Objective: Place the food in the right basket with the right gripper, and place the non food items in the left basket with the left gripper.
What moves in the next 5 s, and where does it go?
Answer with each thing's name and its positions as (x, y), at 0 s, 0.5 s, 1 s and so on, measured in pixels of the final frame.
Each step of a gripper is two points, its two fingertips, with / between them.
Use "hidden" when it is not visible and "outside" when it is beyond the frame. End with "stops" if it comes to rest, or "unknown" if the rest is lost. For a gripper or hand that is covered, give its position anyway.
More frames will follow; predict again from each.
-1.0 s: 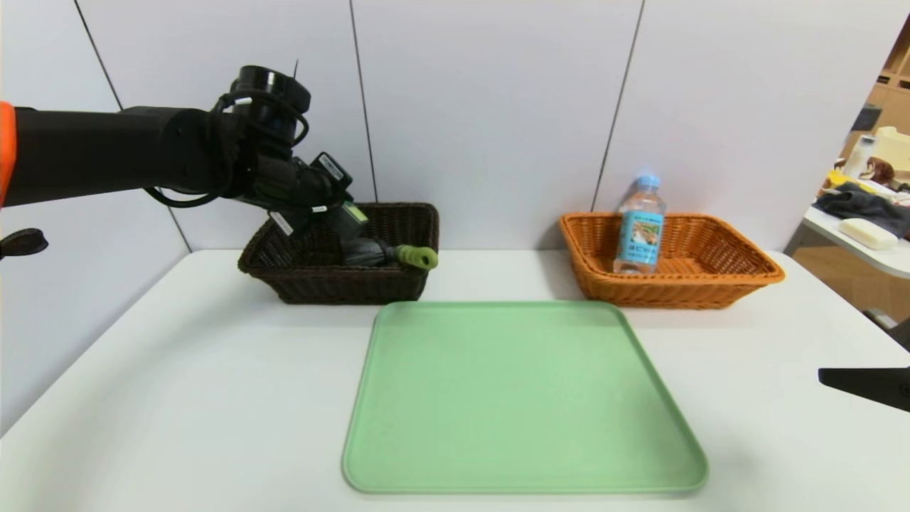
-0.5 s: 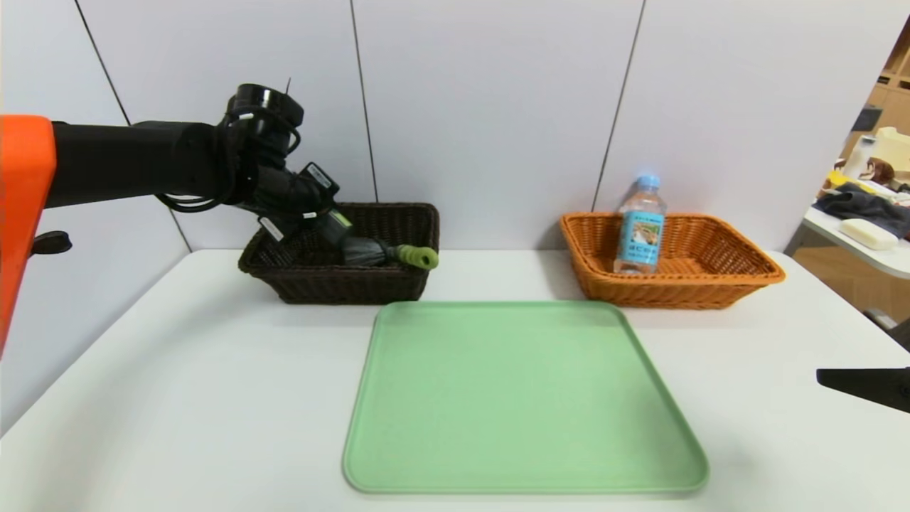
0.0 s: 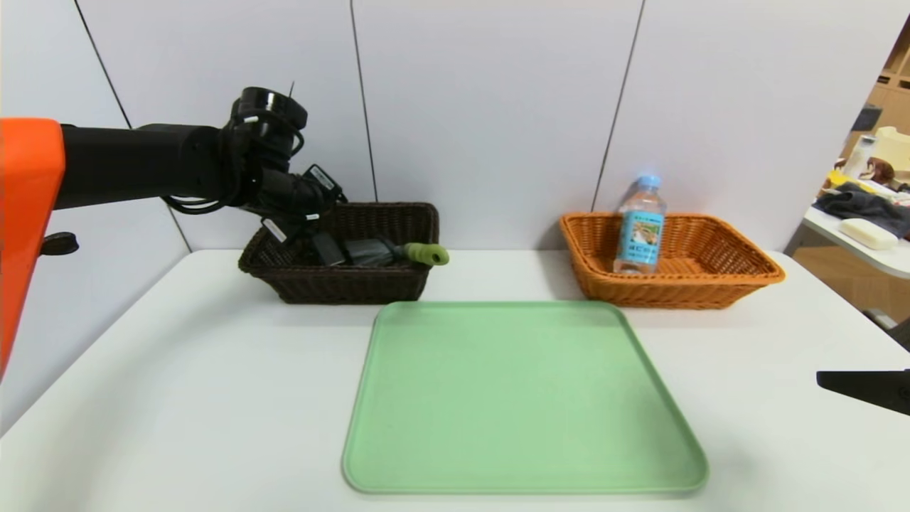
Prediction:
robot's left gripper: (313, 231)/(341, 201) (307, 229)/(347, 192) (269, 224)/(320, 179) (205, 233)/(268, 179) (125, 254)/(203, 193) outside/(91, 231) outside outside outside outside outside
robot's right gripper: (827, 370)/outside (830, 364)/outside (834, 366)/outside (857, 393)/outside (884, 409)/outside outside outside outside outside outside outside

